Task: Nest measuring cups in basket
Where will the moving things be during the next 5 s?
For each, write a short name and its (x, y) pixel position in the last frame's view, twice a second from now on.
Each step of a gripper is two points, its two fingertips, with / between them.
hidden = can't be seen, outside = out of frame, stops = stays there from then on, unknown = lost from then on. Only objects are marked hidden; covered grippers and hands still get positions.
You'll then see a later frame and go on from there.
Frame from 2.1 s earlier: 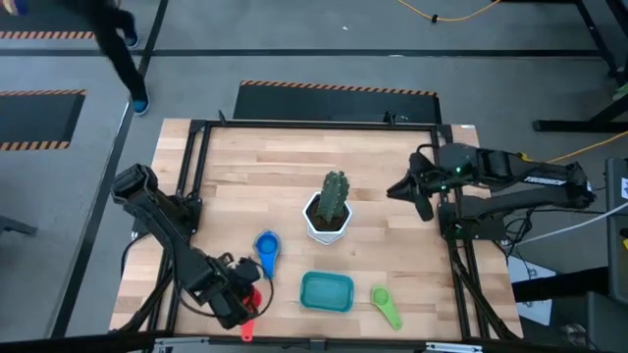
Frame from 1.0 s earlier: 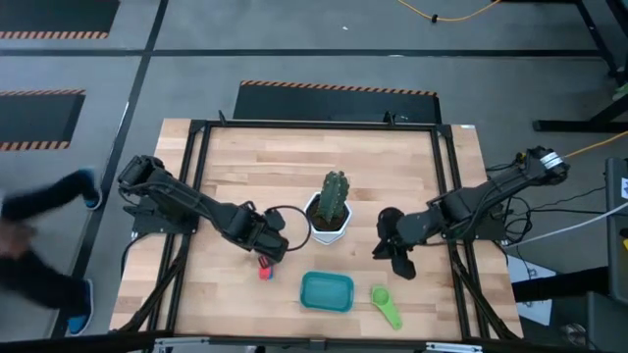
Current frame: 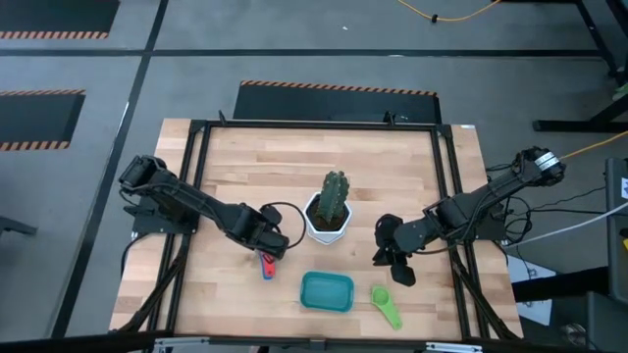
robot's left gripper: (264, 233)/(264, 234) (263, 235)/(264, 236) (262, 233)/(266, 237) (265, 233)/(269, 238) (267, 235)/(270, 239) (267, 235)/(270, 239) (267, 235)/(270, 239) (267, 234)/(270, 239) (267, 234)/(270, 239) (267, 234)/(270, 239) (275, 238)/(278, 243)
robot's right gripper: (375, 264)/(374, 261) (375, 264)/(374, 261) (375, 264)/(374, 261) (382, 279)/(382, 275) (384, 290)/(384, 286) (387, 289)/(387, 286) (386, 290)/(386, 286) (383, 291)/(383, 287) (383, 290)/(383, 287) (383, 289)/(383, 289) (383, 285)/(383, 285)

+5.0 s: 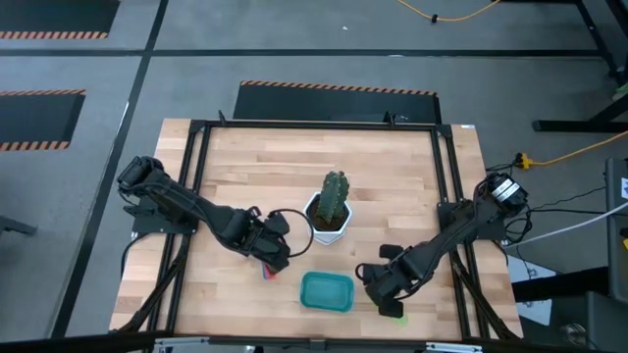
green measuring cup: (389, 300) (346, 270) (327, 250) (319, 245) (317, 245) (317, 245) (317, 245) (316, 243) (315, 240) (313, 236) (285, 230)
robot's left gripper: (275, 238)/(278, 243) (295, 241)/(296, 247) (302, 244)/(304, 250) (302, 245)/(304, 251) (310, 230)/(313, 235) (314, 221)/(317, 227) (315, 222)/(317, 226) (316, 224)/(317, 225) (315, 224)/(316, 225) (314, 225)/(314, 226) (301, 233)/(301, 233)
robot's right gripper: (383, 285)/(383, 285) (338, 246)/(338, 245) (323, 228)/(323, 228) (317, 227)/(318, 226) (318, 227)/(318, 226) (318, 224)/(318, 224) (317, 224)/(317, 224) (317, 224)/(318, 224) (316, 229)/(318, 223) (319, 234)/(321, 227) (332, 238)/(333, 230)

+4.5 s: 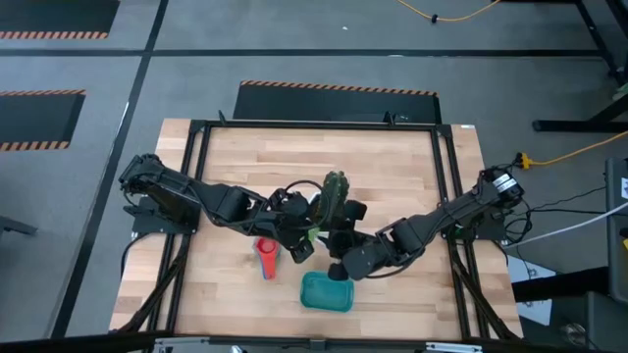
green measuring cup: (313, 236) (285, 230) (268, 230) (267, 240) (265, 251) stops
robot's left gripper: (314, 225)/(314, 226) (301, 233)/(301, 233) (258, 206)/(258, 206) (257, 234)/(257, 234) (261, 242)/(261, 242) (261, 238)/(261, 238) (261, 237)/(261, 237) (262, 233)/(262, 233) stops
robot's right gripper: (319, 234)/(321, 227) (332, 238)/(333, 230) stops

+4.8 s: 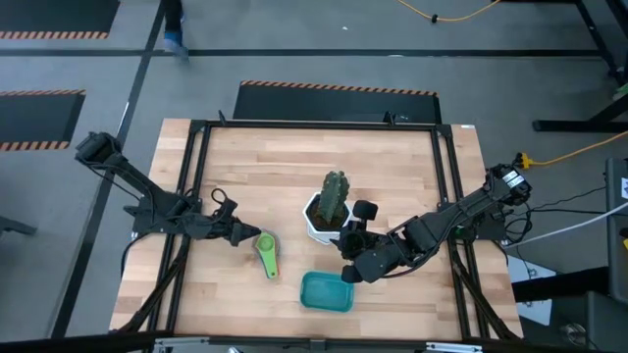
robot's left gripper: (260, 230)/(262, 232) (263, 230)/(264, 232) (259, 244)/(259, 247) (258, 266)/(259, 269) (263, 261)/(266, 265) (261, 260)/(266, 267) (256, 265)/(263, 270) (260, 271)/(268, 276) (260, 270)/(266, 272) (263, 267)/(268, 267) (265, 263)/(269, 263)
robot's right gripper: (332, 238)/(333, 230) (340, 236)/(342, 228) (369, 231)/(370, 223) (380, 230)/(381, 223) stops

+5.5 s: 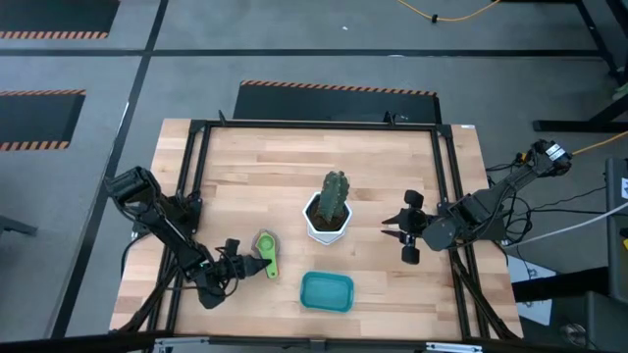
red measuring cup: (268, 252) (268, 252) (269, 250) (270, 250) (269, 251) (265, 252) (267, 260) (277, 273) (295, 287) (306, 294) (308, 303)
green measuring cup: (268, 253) (268, 253) (270, 251) (270, 253) (269, 253) (265, 255) (268, 262) (277, 276) (293, 291) (304, 297) (305, 305)
blue measuring cup: (267, 251) (267, 251) (268, 249) (269, 249) (269, 249) (264, 250) (266, 258) (277, 270) (295, 284) (306, 291) (308, 300)
robot's left gripper: (268, 263)/(272, 262) (273, 261)/(278, 260) (276, 260)/(282, 259) (276, 262)/(282, 261) (275, 265)/(280, 265) (275, 265)/(278, 265) (275, 266)/(278, 266) (283, 285)/(284, 286) (299, 311)/(299, 313) (302, 312)/(301, 314) (303, 323)/(303, 325)

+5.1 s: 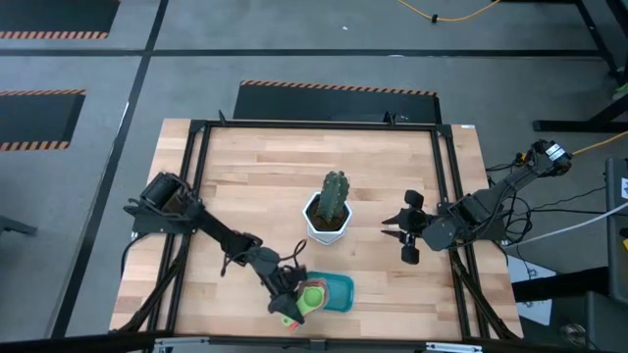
green measuring cup: (305, 303) (305, 302) (305, 302) (308, 297) (306, 299) (304, 301) (305, 301) (317, 302) stops

